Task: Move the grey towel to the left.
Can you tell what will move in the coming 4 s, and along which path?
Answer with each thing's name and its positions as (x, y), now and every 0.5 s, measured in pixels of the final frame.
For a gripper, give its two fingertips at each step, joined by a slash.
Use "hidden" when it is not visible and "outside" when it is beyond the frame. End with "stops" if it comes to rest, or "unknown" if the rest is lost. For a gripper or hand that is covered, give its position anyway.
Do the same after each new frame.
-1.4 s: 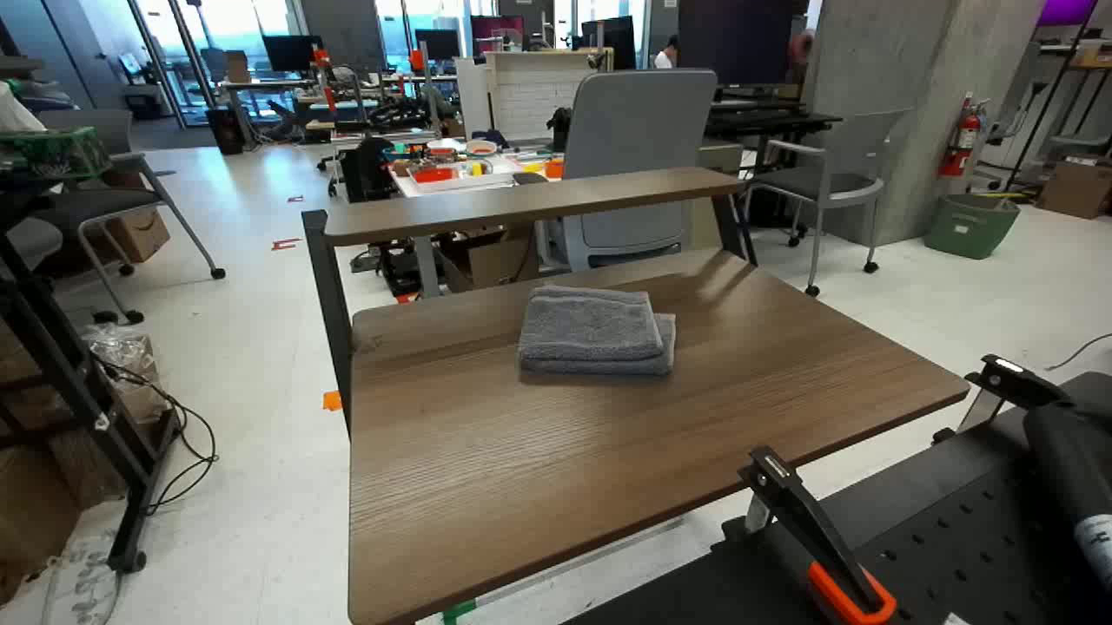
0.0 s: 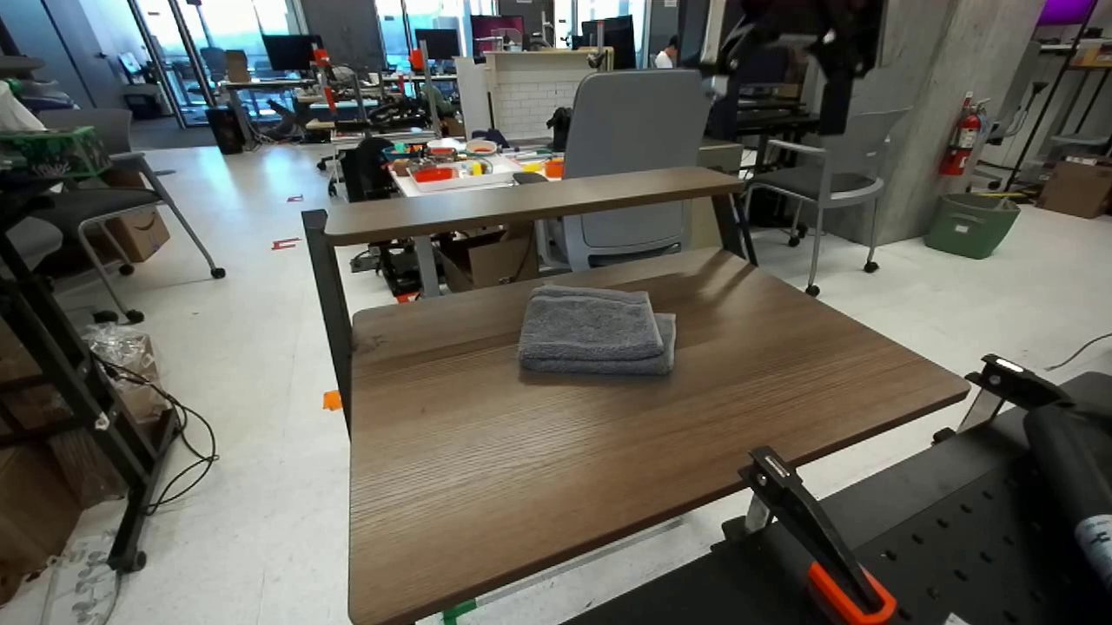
grey folded towel: (596, 332) (596, 332) (596, 332) (596, 332) (584, 336) (546, 360) (498, 411) (491, 449) (510, 457)
gripper: (828, 137)/(731, 140) (723, 226)/(644, 237) (670, 270)/(599, 285) (651, 295)/(587, 311) (620, 322)/(557, 339) (581, 355)/(518, 379) (534, 400)/(469, 439) (532, 435)/(469, 487) (558, 403)/(498, 457)

